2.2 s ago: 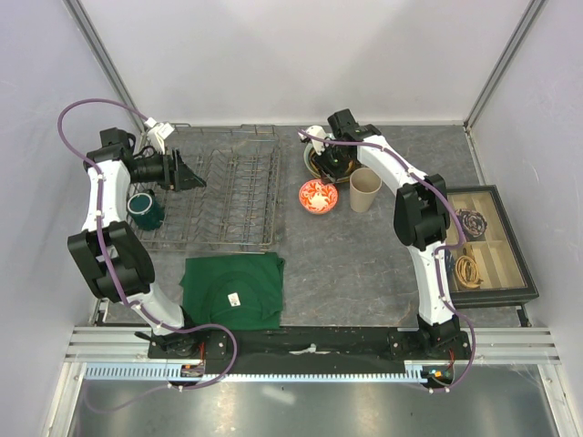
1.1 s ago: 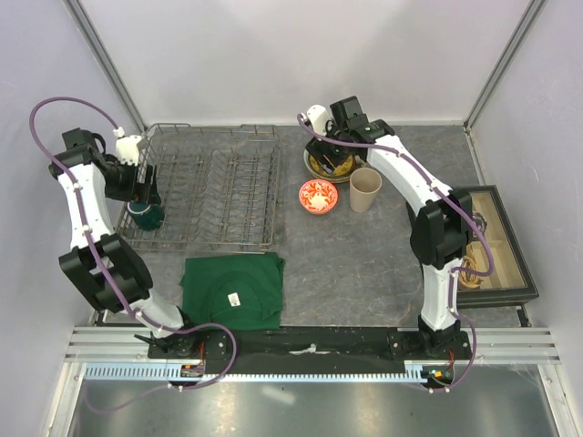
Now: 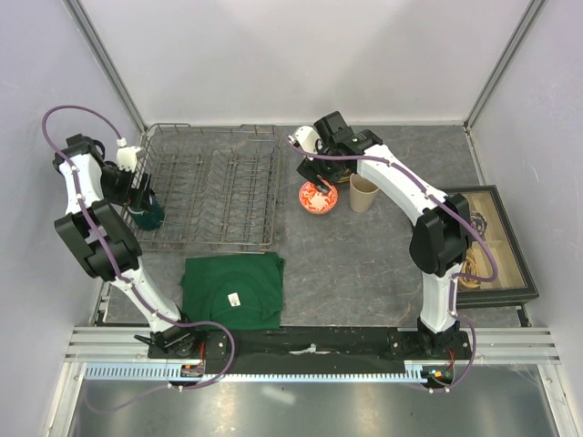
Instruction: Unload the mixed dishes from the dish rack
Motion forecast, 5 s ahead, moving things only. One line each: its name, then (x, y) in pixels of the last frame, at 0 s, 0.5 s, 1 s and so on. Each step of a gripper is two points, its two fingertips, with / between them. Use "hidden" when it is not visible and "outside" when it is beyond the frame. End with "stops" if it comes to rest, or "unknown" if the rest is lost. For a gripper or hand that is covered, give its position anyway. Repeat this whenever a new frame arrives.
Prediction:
dark green mug: (146, 211) (146, 211) (146, 211) (149, 213) (150, 213) (150, 213) (150, 213) (150, 212) (150, 208) (152, 201) (173, 180)
robot's left gripper: (126, 204)/(150, 209) (127, 202)/(151, 207) (130, 202)/(153, 208) (137, 202)/(159, 210) (138, 201)/(160, 209) (139, 202)/(162, 211) (141, 203)/(163, 211) (141, 202)/(162, 210) (140, 200)/(161, 209) (141, 190)/(163, 198) (159, 175)/(177, 180)
robot's right gripper: (319, 189)/(332, 171) (319, 190)/(333, 171) (319, 190)/(333, 171) (319, 191)/(333, 172) (319, 192)/(332, 173) (318, 195)/(331, 176) (317, 195)/(330, 177) (317, 196)/(330, 177) (316, 199)/(329, 180) (315, 199)/(327, 180) (307, 197)/(321, 179)

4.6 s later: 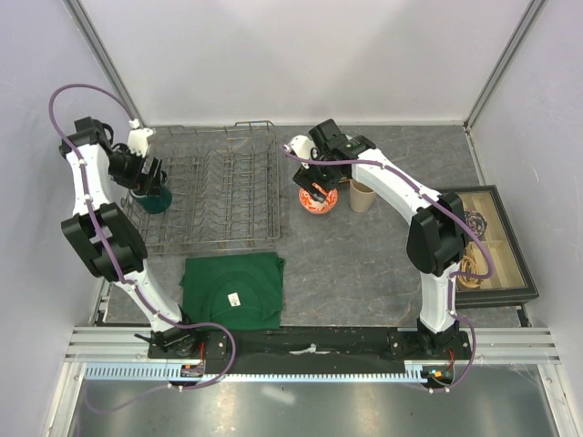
dark green mug: (152, 196) (179, 176) (191, 164) (195, 167) (203, 156) (209, 139) (220, 131) (233, 135) (235, 136) (236, 137) (240, 133)
robot's left gripper: (142, 184)/(163, 193) (166, 171)/(181, 176) (184, 159)/(189, 159) (191, 164)/(194, 163) (196, 154)/(198, 152) (198, 138)/(197, 128) (220, 130)/(215, 118) (233, 137)/(228, 124) (237, 141)/(230, 125) (236, 142)/(230, 126) (230, 143)/(225, 128)
robot's right gripper: (314, 199)/(327, 180) (303, 194)/(317, 177) (282, 163)/(297, 152) (265, 155)/(274, 150) (265, 160)/(275, 155) (265, 160)/(275, 155) (254, 140)/(261, 136) (243, 141)/(247, 139) (244, 138)/(244, 138) (245, 138)/(245, 138) (249, 137)/(249, 137)

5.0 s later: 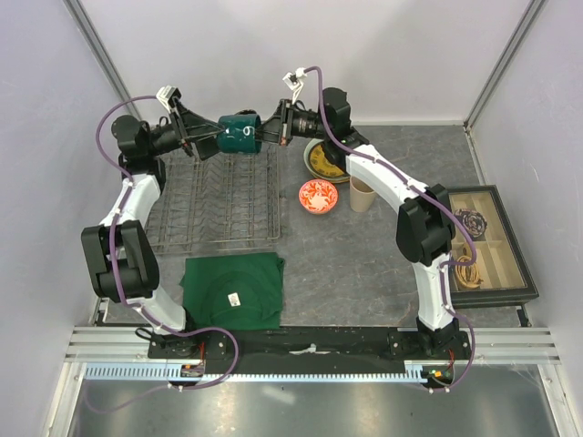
dark green mug: (240, 133) (252, 131) (293, 144) (325, 180) (348, 215) (344, 230) (340, 233) (341, 233) (349, 232) (358, 231) (362, 231)
robot's left gripper: (230, 143)/(225, 128) (225, 145)/(221, 132) (214, 147)/(217, 137) (207, 162)/(219, 155) (203, 167)/(217, 161) (200, 169)/(216, 164) stops
robot's right gripper: (250, 136)/(250, 136) (259, 133)/(259, 133) (307, 145)/(307, 145) (339, 175)/(339, 175) (358, 207)/(358, 207) (352, 217)/(352, 217) (343, 224)/(343, 224) (351, 222)/(351, 222) (361, 217)/(361, 217) (366, 217)/(366, 217) (368, 217)/(368, 217)

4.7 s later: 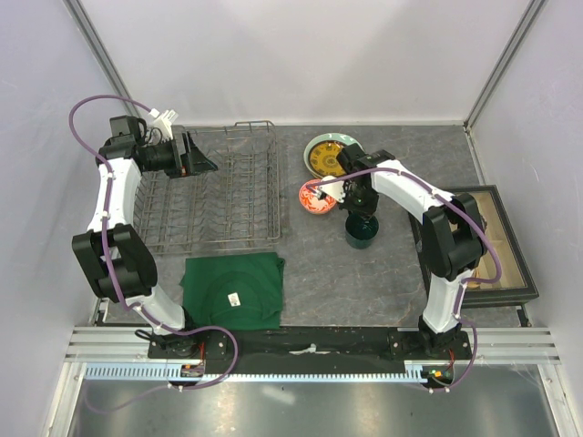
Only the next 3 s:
robot's left gripper: (201, 171)/(216, 167) (201, 172)/(217, 168) (202, 172)/(217, 169) (202, 172)/(217, 169) (197, 170)/(214, 168) (176, 156)/(201, 159) (170, 137)/(199, 141)
robot's right gripper: (367, 217)/(367, 217) (369, 218)/(369, 217) (370, 226)/(372, 218) (370, 224)/(373, 211) (368, 203)/(375, 185) (367, 161)/(389, 139) (400, 110)/(436, 100)

